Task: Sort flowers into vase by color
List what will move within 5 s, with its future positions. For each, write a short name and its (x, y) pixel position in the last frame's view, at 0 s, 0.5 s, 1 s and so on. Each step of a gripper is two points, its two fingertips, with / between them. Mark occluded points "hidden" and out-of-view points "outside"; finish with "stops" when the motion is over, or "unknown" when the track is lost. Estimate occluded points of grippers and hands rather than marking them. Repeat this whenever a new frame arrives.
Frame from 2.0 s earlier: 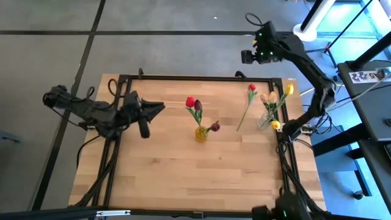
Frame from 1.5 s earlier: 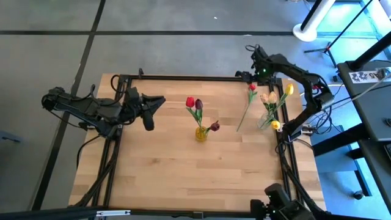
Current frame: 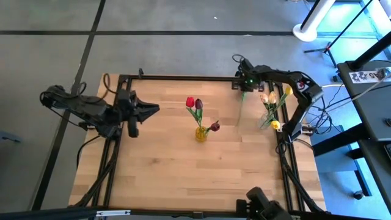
red tulip: (242, 101) (230, 72) (219, 94) (211, 108) (206, 116) (202, 121) stops
robot's left gripper: (160, 107)/(160, 109) (154, 109)/(153, 112) (153, 111)/(153, 114) (153, 112)/(152, 114) (153, 112)/(152, 114) (153, 115)/(153, 118) (153, 127)/(152, 129) (151, 125)/(151, 128) (151, 120)/(150, 122) (152, 121)/(151, 124) (149, 116)/(149, 119)
robot's right gripper: (242, 90)/(243, 90) (235, 52)/(235, 52) (227, 75)/(227, 75) (214, 94)/(214, 94) (206, 106)/(207, 104) (208, 115)/(210, 106) (229, 117)/(227, 107) (253, 149)/(252, 148) (251, 160)/(251, 159) (256, 162)/(255, 162) (256, 155)/(255, 154)

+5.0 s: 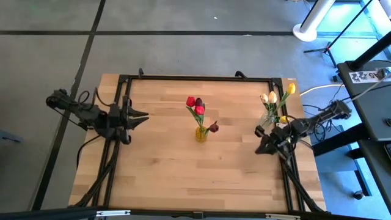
robot's left gripper: (149, 116)/(149, 119) (151, 129)/(150, 132) (154, 137)/(153, 140) stops
robot's right gripper: (256, 155)/(255, 154) (248, 138)/(247, 137) (243, 129)/(243, 128) stops

